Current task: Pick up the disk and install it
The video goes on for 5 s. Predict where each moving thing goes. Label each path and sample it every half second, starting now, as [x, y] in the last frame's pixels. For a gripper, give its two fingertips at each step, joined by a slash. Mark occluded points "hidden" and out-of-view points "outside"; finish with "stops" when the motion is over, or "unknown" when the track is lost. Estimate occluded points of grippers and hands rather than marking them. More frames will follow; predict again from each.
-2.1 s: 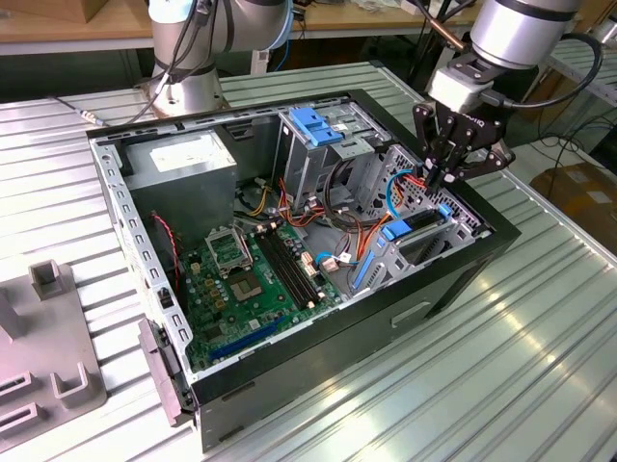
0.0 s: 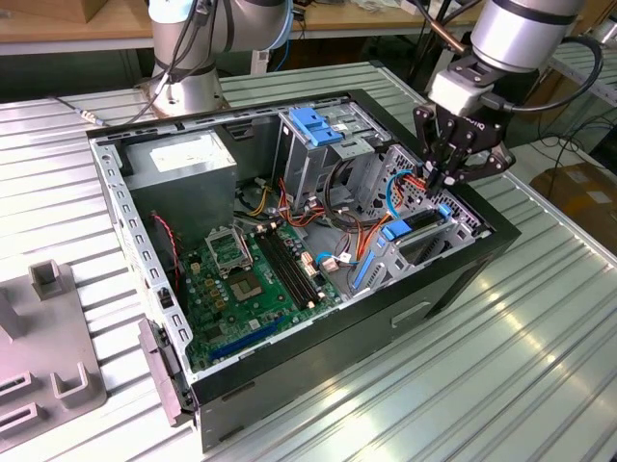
gripper: [433, 184]/[437, 188] [433, 186]/[437, 189] [433, 188]/[437, 191] [433, 188]/[437, 192] [434, 189]/[438, 192] [434, 189]/[438, 193] [434, 189]/[438, 193] [434, 190]/[438, 193] [432, 192]/[436, 195] [431, 197]/[435, 201] [430, 198]/[433, 202]

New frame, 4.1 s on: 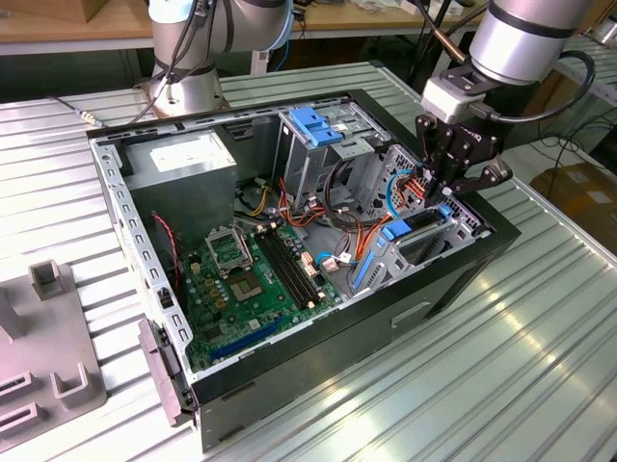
gripper: [432, 193]/[436, 196] [431, 197]/[434, 201] [430, 198]/[433, 202] [430, 200]/[434, 203] [429, 201]/[433, 205] [429, 202]/[433, 206] [429, 203]/[432, 207] [428, 205]/[432, 208] [427, 205]/[432, 209] [428, 199]/[436, 206] [432, 202]/[433, 202]

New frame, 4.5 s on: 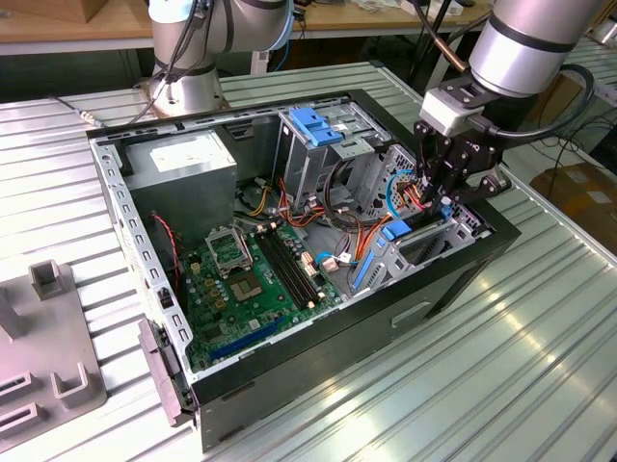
gripper: [428, 199]/[436, 206] [432, 202]/[433, 202] [432, 202]/[433, 202] [432, 202]/[432, 202] [432, 202]/[432, 202] [434, 199]/[434, 199] [438, 192]/[438, 192] [441, 187]/[442, 187] [440, 180]/[440, 180] [433, 169]/[433, 170] [425, 160]/[425, 160]

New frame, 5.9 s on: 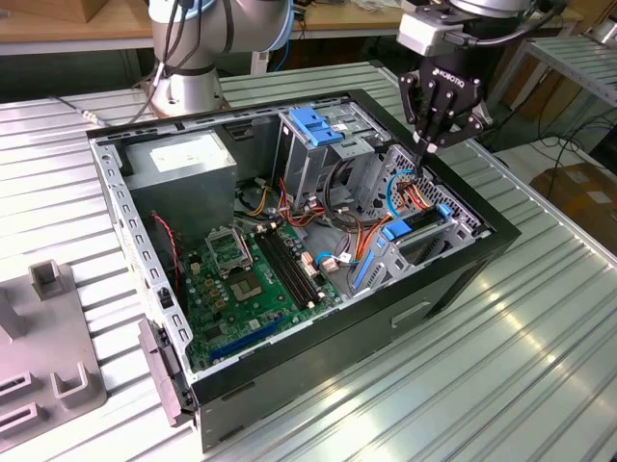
gripper: [422, 160]/[422, 160] [420, 160]/[425, 163] [420, 163]/[424, 165] [413, 163]/[421, 169] [416, 165]/[419, 167] [416, 167]/[419, 169] [419, 175]/[423, 178] [424, 185]/[428, 188] [425, 191]/[429, 194] stops

